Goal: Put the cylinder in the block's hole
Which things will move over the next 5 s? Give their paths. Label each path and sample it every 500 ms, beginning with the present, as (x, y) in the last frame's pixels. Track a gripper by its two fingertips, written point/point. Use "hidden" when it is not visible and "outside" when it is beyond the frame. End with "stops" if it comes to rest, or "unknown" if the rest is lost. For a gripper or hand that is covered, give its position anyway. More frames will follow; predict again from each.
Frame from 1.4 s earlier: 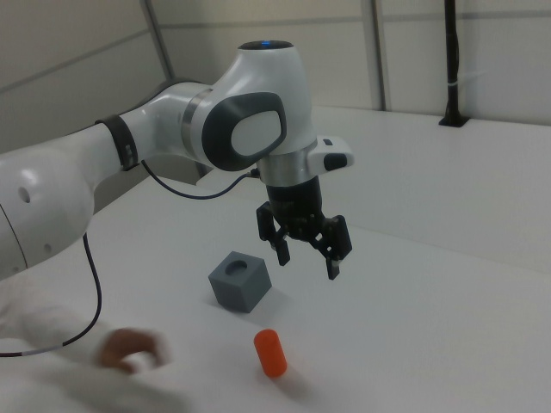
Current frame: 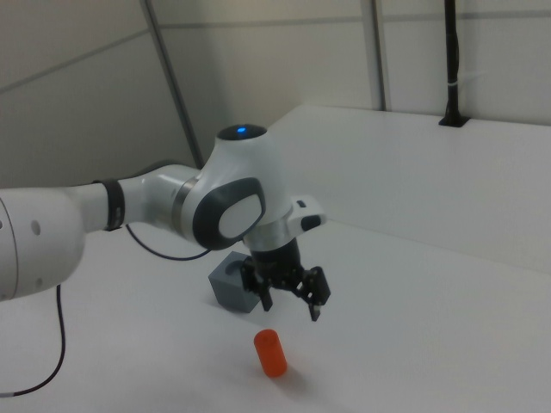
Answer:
orange cylinder: (270, 353) (270, 353) (270, 332) (270, 306) (267, 282) (251, 264) (237, 250) (232, 254) (226, 257) (235, 263) (239, 265)
gripper: (315, 317)/(271, 309) (293, 343)/(249, 335) (285, 353)/(248, 349) (282, 346)/(259, 344) (277, 280)/(254, 276) (251, 254)/(231, 251) (242, 251)/(222, 249) (233, 256)/(213, 254) (233, 259)/(213, 256) (246, 268)/(226, 266) (252, 253)/(217, 249)

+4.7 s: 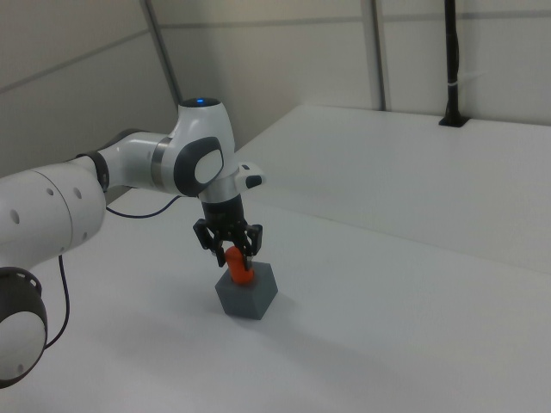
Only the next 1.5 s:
gripper: (247, 268)/(224, 265) (260, 243)/(221, 239) (324, 270)/(281, 259) (332, 276)/(289, 265)

